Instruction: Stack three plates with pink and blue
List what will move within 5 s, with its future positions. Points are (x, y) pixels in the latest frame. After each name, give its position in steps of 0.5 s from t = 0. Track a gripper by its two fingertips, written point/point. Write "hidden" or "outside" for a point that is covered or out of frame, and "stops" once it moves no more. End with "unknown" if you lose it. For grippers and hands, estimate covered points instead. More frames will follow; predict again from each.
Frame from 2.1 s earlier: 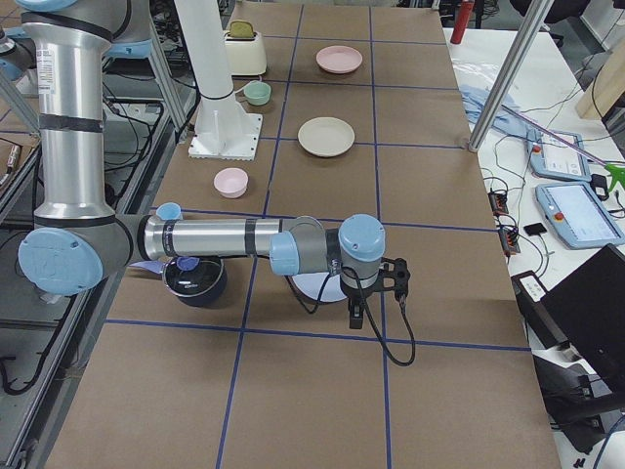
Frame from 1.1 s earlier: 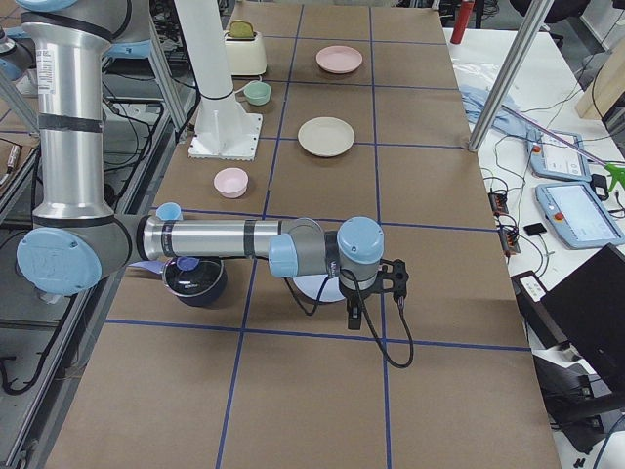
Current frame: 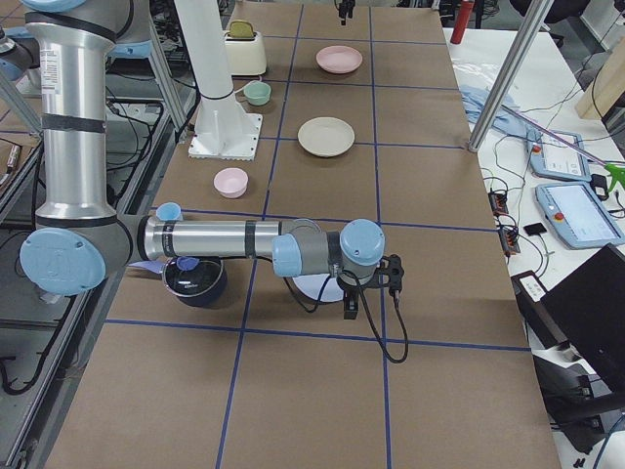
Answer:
pink plate: (339, 60) (339, 60) (339, 60) (339, 60) (339, 60) (339, 60) (339, 60) (338, 60) (337, 60) (337, 66) (336, 72)
robot's left gripper: (349, 18)/(342, 25) (349, 34)/(344, 41) (347, 41)/(342, 47) (345, 45)/(343, 48) (344, 47)/(344, 47) (345, 46)/(344, 48) (345, 47)/(344, 49) stops

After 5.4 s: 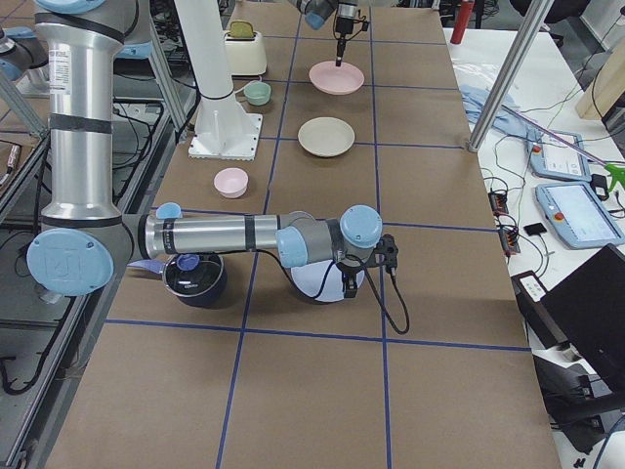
pink plate: (336, 77) (324, 107) (321, 124) (325, 134) stops
blue plate: (327, 273) (327, 273) (327, 273) (327, 273) (327, 271) (327, 270) (326, 269) (326, 268) (326, 267) (328, 258) (338, 214)
robot's left gripper: (338, 67)/(338, 68) (325, 96)/(325, 96) (323, 111)/(323, 112) (325, 115)/(325, 115) (328, 108)/(328, 111) (340, 96)/(340, 99) (344, 91)/(346, 93) stops
robot's right gripper: (344, 259)/(346, 290) (340, 249)/(343, 279) (338, 248)/(341, 279) (337, 248)/(340, 279) (334, 253)/(336, 283) (329, 268)/(331, 297) (326, 287)/(329, 315) (324, 290)/(326, 316) (324, 296)/(325, 311) (327, 294)/(327, 297) (342, 253)/(342, 254)

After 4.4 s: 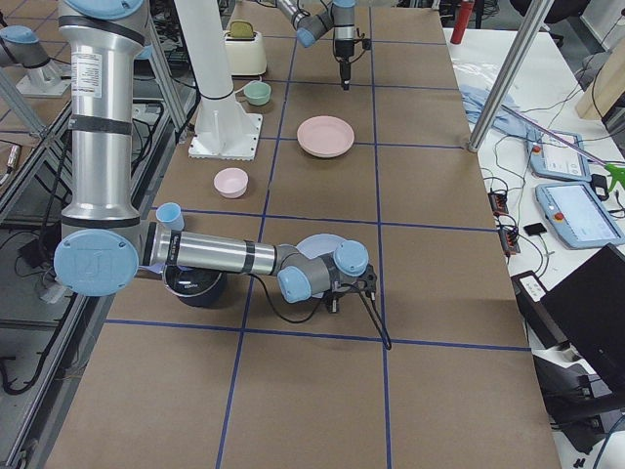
blue plate: (326, 265) (336, 220) (347, 176) (349, 146) (339, 136) (331, 127) (329, 130) (327, 132) stops
robot's left gripper: (344, 89)/(346, 92) (344, 87)/(345, 90) (347, 80)/(346, 83) (349, 74)/(348, 77) (349, 73)/(348, 76) (349, 73)/(348, 76) (349, 73)/(348, 76) (348, 73)/(347, 76) (347, 66)/(344, 70) (348, 45)/(342, 50) (354, 20)/(347, 26)
robot's right gripper: (326, 297)/(326, 300) (339, 260)/(339, 262) (348, 202)/(348, 204) (335, 152)/(335, 153) (324, 144)/(323, 145) (320, 144)/(319, 145) (318, 143)/(317, 144) (322, 138)/(318, 146) (336, 149)/(325, 168) (348, 196)/(340, 220) (342, 248)/(340, 277)

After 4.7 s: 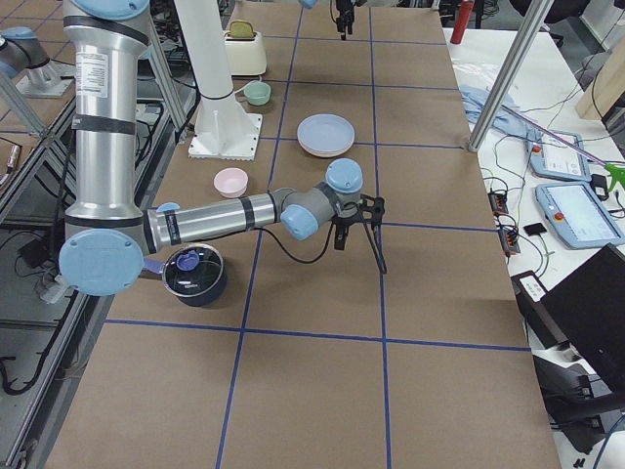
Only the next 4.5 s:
robot's left gripper: (349, 35)/(343, 41) (355, 10)/(348, 16) outside/(352, 5) outside outside outside stops
robot's right gripper: (346, 220)/(341, 246) (341, 264)/(341, 294) (347, 273)/(350, 305) (346, 276)/(348, 308) (345, 278)/(348, 310) (345, 278)/(347, 310) (347, 276)/(349, 308) (347, 277)/(349, 309) (347, 279)/(350, 311) (351, 283)/(353, 315)

